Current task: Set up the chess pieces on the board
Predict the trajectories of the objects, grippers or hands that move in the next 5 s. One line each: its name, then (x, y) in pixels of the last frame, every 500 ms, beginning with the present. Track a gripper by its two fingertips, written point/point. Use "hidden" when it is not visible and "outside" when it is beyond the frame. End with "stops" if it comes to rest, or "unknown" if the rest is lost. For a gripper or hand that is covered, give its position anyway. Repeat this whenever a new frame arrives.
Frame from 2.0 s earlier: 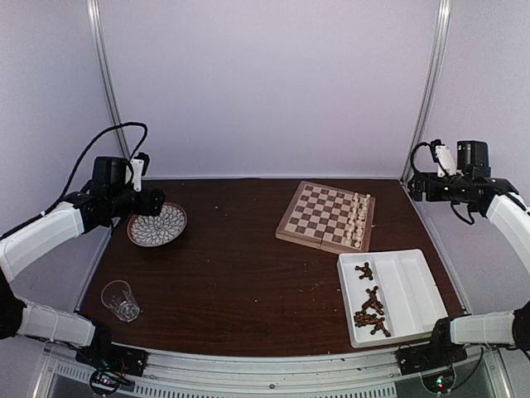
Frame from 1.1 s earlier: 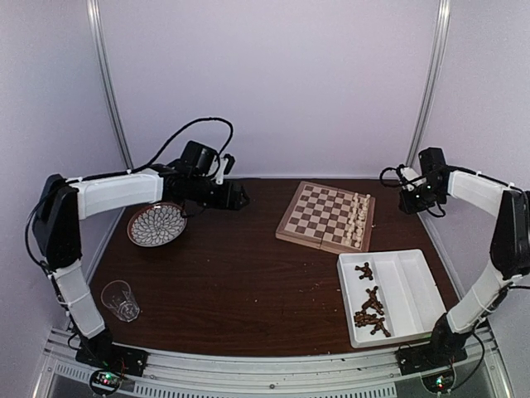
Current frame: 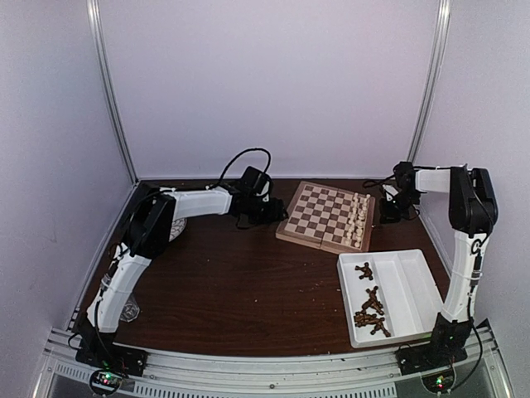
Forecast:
wooden chessboard with white pieces: (326, 216) (326, 216) (323, 216) (313, 220) (285, 222) (284, 222) (284, 222) (286, 222) (292, 223) stops
robot's left gripper: (272, 220)/(288, 217) (276, 226)/(290, 225) (274, 232)/(286, 233) (265, 250)/(277, 251) (252, 267)/(266, 273) (228, 210)/(252, 213) (233, 219)/(254, 220) (237, 232)/(254, 232) (245, 245)/(263, 247) (228, 212)/(248, 214) (230, 198)/(248, 198)
robot's right gripper: (381, 222)/(382, 222) (376, 221)/(377, 221) (370, 219)/(370, 219) (357, 219)/(358, 219) (335, 220)/(336, 220) (356, 202)/(365, 200) (364, 216)/(375, 212) (366, 220)/(377, 215) (361, 224)/(371, 218) (338, 230)/(346, 219) (287, 252)/(291, 237)

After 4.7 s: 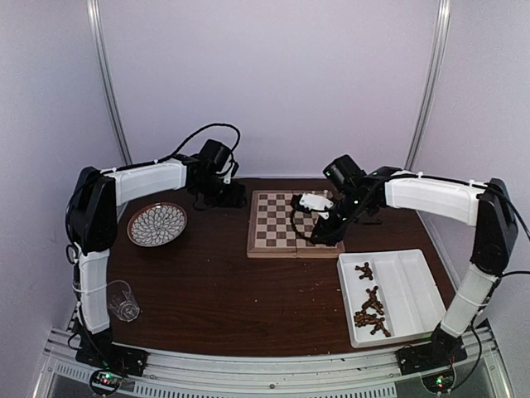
wooden chessboard with white pieces: (295, 224) (295, 224) (295, 224) (295, 224) (295, 224) (295, 224) (295, 224) (295, 225) (294, 241) (287, 253) (278, 262)
robot's left gripper: (228, 204)/(247, 205) (224, 206)/(242, 205) (192, 202)/(212, 199) (189, 206)/(209, 204) (204, 217)/(220, 214) (235, 230)/(235, 230) (238, 237)/(239, 237) (248, 239)/(248, 239) (260, 268)/(260, 269) (244, 308)/(245, 309) (217, 241)/(239, 246)
robot's right gripper: (311, 242)/(317, 228) (274, 253)/(278, 238) (262, 253)/(267, 238) (261, 258)/(264, 247) (277, 252)/(281, 239) (351, 195)/(351, 195) (347, 205)/(347, 205) (334, 208)/(334, 208) (319, 211)/(320, 211) (289, 227)/(290, 227) (338, 183)/(346, 183)

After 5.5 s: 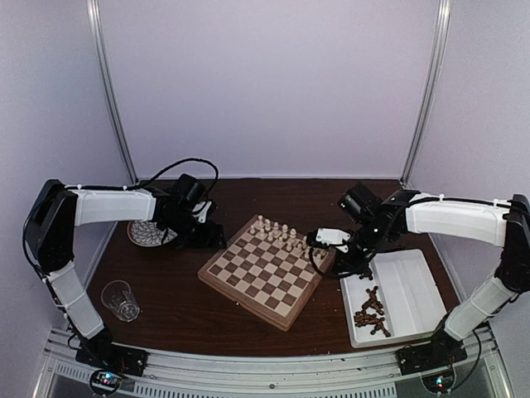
robot's left gripper: (205, 247)/(226, 247) (202, 258)/(222, 256) (204, 271)/(221, 269) (204, 288)/(222, 289) (205, 292)/(224, 293) (183, 230)/(205, 235) (222, 231)/(238, 237) (223, 234)/(239, 240) (224, 235)/(240, 240) stops
robot's right gripper: (333, 271)/(334, 268) (326, 283)/(326, 283) (324, 273)/(324, 273) (317, 259)/(317, 258) (317, 252)/(317, 251) (335, 221)/(339, 210) (369, 262)/(371, 256) (364, 270)/(365, 267) (362, 272)/(363, 268) (363, 274)/(365, 270) (367, 266)/(368, 261)

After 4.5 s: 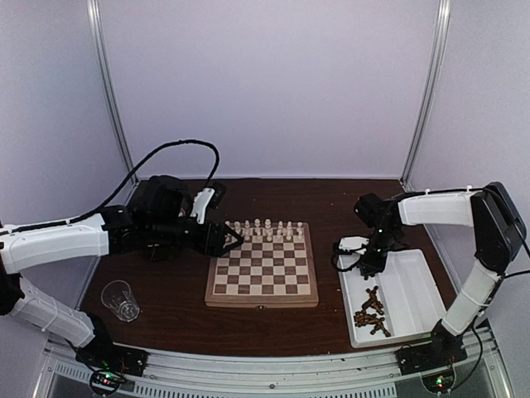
dark chess piece: (366, 269) (366, 268) (366, 268) (366, 269) (363, 268) (360, 266) (358, 264) stops
dark chess pawn: (359, 268) (359, 268) (359, 268) (359, 268) (356, 271) (352, 275) stops
robot's left gripper: (227, 236)/(242, 241) (228, 238)/(243, 243) (223, 242)/(238, 247) (224, 242)/(240, 247) (239, 246)/(255, 251) (282, 257)/(297, 260) (329, 260)/(342, 257) (346, 259)/(356, 253) (352, 265)/(359, 259) stops
robot's right gripper: (364, 274)/(365, 269) (367, 266)/(368, 261) (364, 266)/(365, 262) (364, 268)/(365, 263) (363, 271)/(364, 268) (360, 264)/(361, 262) stops

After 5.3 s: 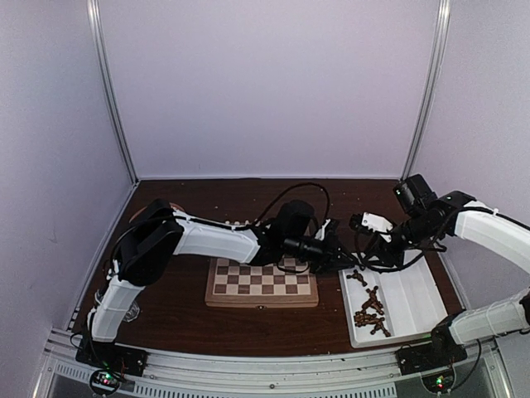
dark chess piece: (359, 263) (357, 265) (357, 264) (357, 263) (357, 263) (358, 263) (359, 263) (293, 274) (220, 286) stops
robot's left gripper: (354, 265)/(356, 263) (352, 266)/(354, 264) (354, 262)/(356, 260) (353, 264)/(358, 259) (354, 263)/(359, 259) (355, 263)/(360, 260) (357, 264)/(359, 262) (308, 253)/(311, 252) (212, 282)/(215, 284) (213, 280)/(216, 282) (217, 283)/(221, 284)
robot's right gripper: (363, 262)/(365, 253) (362, 273)/(365, 260) (361, 273)/(362, 264) (361, 270)/(361, 266) (360, 271)/(361, 267) (360, 271)/(361, 267) (361, 271)/(361, 267) (372, 258)/(377, 245) (368, 258)/(374, 246) stops

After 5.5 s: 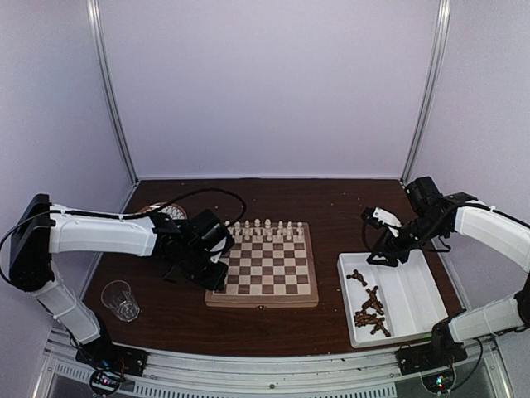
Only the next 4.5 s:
dark chess piece: (359, 278) (359, 278) (359, 278) (360, 277) (361, 274) (363, 271) (366, 262) (364, 255) (364, 250) (367, 254)
dark chess pawn: (351, 276) (351, 276) (351, 276) (352, 275) (354, 274) (356, 272) (359, 262) (356, 256) (358, 261) (365, 280)
robot's left gripper: (218, 283)/(221, 284) (214, 282)/(223, 286) (209, 263)/(223, 269) (213, 241)/(227, 246) (214, 246)/(228, 250) (222, 252)/(236, 256) (297, 253)/(310, 256) (342, 247)/(353, 248) (352, 244)/(358, 243) (350, 246)/(354, 243)
robot's right gripper: (368, 261)/(374, 249) (368, 261)/(374, 250) (370, 263)/(374, 252) (362, 285)/(366, 275) (358, 281)/(363, 273) (359, 279)/(361, 276) (363, 260)/(365, 257) (362, 253)/(363, 250) (361, 251)/(361, 248) (365, 257)/(366, 254)

